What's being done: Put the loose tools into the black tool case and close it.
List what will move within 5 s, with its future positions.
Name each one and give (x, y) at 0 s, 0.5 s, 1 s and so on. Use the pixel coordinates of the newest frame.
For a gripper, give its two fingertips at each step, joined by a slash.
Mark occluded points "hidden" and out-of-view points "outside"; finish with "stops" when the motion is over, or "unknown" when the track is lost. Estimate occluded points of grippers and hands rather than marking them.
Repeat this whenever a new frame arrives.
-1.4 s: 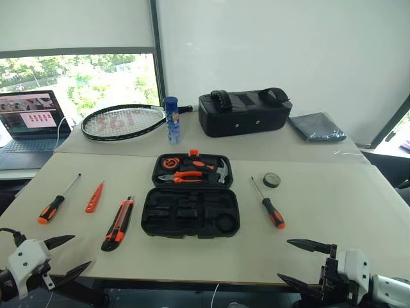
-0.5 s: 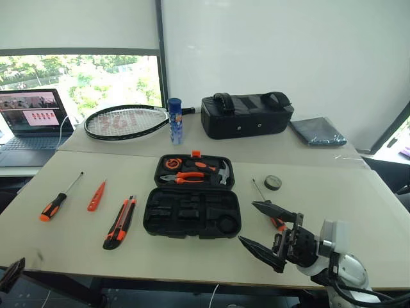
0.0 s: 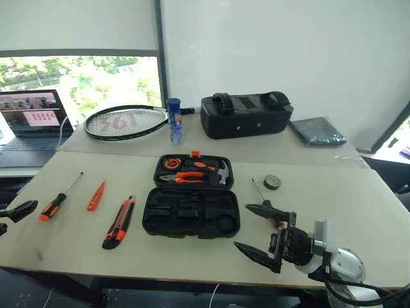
black and orange flathead screwdriver: (58, 200) (90, 190) (122, 180) (172, 175) (187, 191) (182, 192) (181, 197) (181, 196) stops
left gripper: (38, 201)/(37, 206) (75, 190)/(75, 197) (112, 179)/(113, 187) (163, 172)/(165, 182) (181, 187)/(177, 194) (174, 188)/(171, 195) (172, 193)/(169, 201) (173, 192)/(171, 201) (176, 192)/(174, 199) (184, 192)/(182, 194) (187, 194)/(185, 196)
right gripper: (245, 206)/(233, 242) (256, 206)/(243, 241) (267, 206)/(252, 239) (280, 210)/(264, 240) (279, 212)/(259, 241) (279, 212)/(259, 242) (278, 214)/(258, 244) (278, 214)/(257, 244) (277, 213)/(257, 243) stops

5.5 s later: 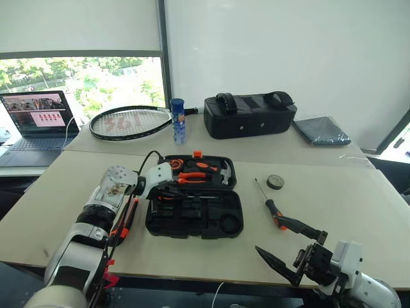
black and orange Phillips screwdriver: (274, 207) (272, 207) (272, 207) (270, 206) (275, 206) (225, 199) (206, 199) (203, 202) stops
orange voltage tester pen: hidden hidden (101, 195) (95, 197) (95, 196) (92, 197) stops
orange and black utility knife: (124, 221) (122, 222) (123, 221) (119, 224) (119, 223) (116, 224) stops
left gripper: (186, 194)/(184, 196) (177, 185)/(179, 196) (117, 204)/(122, 230) (138, 203)/(142, 232) (138, 206)/(143, 235) (130, 207)/(139, 234) (128, 210)/(137, 235) (128, 211)/(138, 236) (127, 211)/(138, 236) (128, 209)/(139, 234) (109, 214)/(123, 236)
right gripper: (274, 217)/(255, 246) (293, 217)/(270, 244) (325, 241)/(300, 258) (291, 204)/(274, 213) (282, 205)/(271, 211) (233, 196)/(230, 205) (215, 195)/(213, 204) (211, 198)/(211, 206) (203, 192)/(201, 206) (200, 197)/(198, 203) (209, 199)/(207, 208)

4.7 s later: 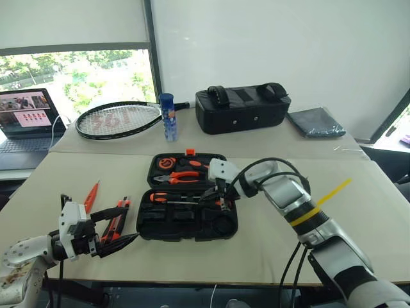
orange voltage tester pen: (90, 198) (90, 199) (90, 199) (89, 200) (93, 198) (99, 197) (133, 193) (162, 192) (171, 204) (174, 208) (177, 206)
roll of black tape: hidden hidden hidden (267, 178) (271, 180) (272, 179) (275, 180) (277, 180) (274, 179) stops
left gripper: (128, 209)/(139, 234) (97, 218)/(113, 238) (65, 227)/(86, 243) (36, 233)/(63, 239) (69, 197)/(90, 197) (108, 191)/(112, 195) (133, 190)/(136, 196) (156, 190)/(157, 199) (167, 200)/(165, 209) (171, 203)/(168, 212) (174, 202)/(171, 210)
right gripper: (199, 198)/(198, 202) (216, 199)/(214, 212) (233, 200)/(229, 221) (257, 198)/(249, 229) (255, 189)/(243, 220) (247, 189)/(235, 221) (254, 195)/(243, 228) (261, 201)/(249, 234) (263, 203)/(250, 235) (263, 204)/(249, 237) (260, 205)/(247, 238)

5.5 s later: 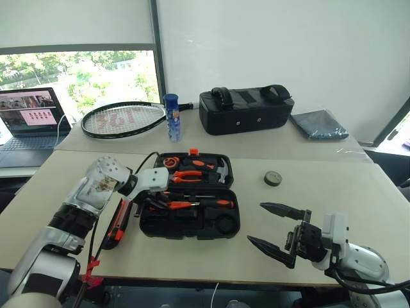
left gripper: (171, 201)/(168, 209) (172, 203)/(170, 214) (176, 197)/(172, 215) (177, 198)/(175, 200) (179, 199)/(177, 202) (181, 201)/(178, 204) (179, 202)/(177, 205) (177, 206)/(174, 209) (176, 210)/(173, 213) (177, 204)/(175, 207) (163, 204)/(163, 208)

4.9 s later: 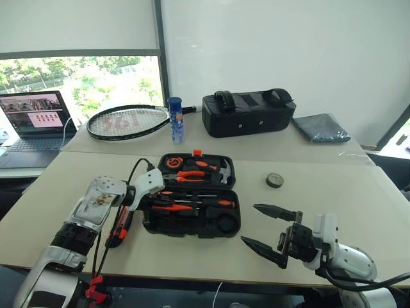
orange and black utility knife: (122, 222) (121, 222) (121, 222) (122, 222) (119, 223) (117, 203) (164, 210) (179, 221) (181, 223) stops
left gripper: (174, 202)/(172, 205) (120, 210)/(128, 220) (67, 217)/(85, 235) (93, 210)/(114, 220) (118, 216)/(132, 221) (119, 195)/(129, 205) (164, 203)/(165, 219) (177, 212)/(177, 229) (179, 211)/(180, 231) (181, 200)/(181, 212) (184, 219)/(182, 221)
right gripper: (253, 205)/(241, 237) (256, 206)/(245, 239) (259, 207)/(249, 241) (254, 209)/(247, 245) (252, 206)/(243, 240) (263, 208)/(252, 242) (276, 216)/(265, 250) (283, 222)/(270, 256) (277, 216)/(265, 250) (251, 212)/(242, 246) (243, 208)/(235, 241)

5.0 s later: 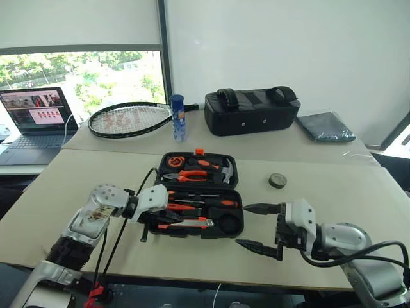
roll of black tape: (278, 181) (277, 181) (277, 180) (276, 180) (276, 181) (277, 180) (277, 180) (272, 177) (273, 177) (273, 176) (268, 172)
left gripper: (184, 219)/(182, 221) (187, 217)/(185, 220) (189, 215)/(187, 218) (190, 214)/(188, 216) (189, 215)/(187, 217) (185, 215)/(183, 218) (131, 193)/(135, 220) (140, 184)/(149, 205) (141, 185)/(151, 205) (143, 186)/(154, 206) (148, 187)/(157, 211)
right gripper: (243, 208)/(235, 241) (243, 209)/(235, 241) (244, 211)/(237, 243) (245, 212)/(238, 245) (245, 211)/(237, 244) (258, 204)/(249, 235) (322, 223)/(304, 247) (281, 169)/(268, 188) (275, 166)/(261, 181) (273, 165)/(259, 177) (271, 166)/(260, 175)

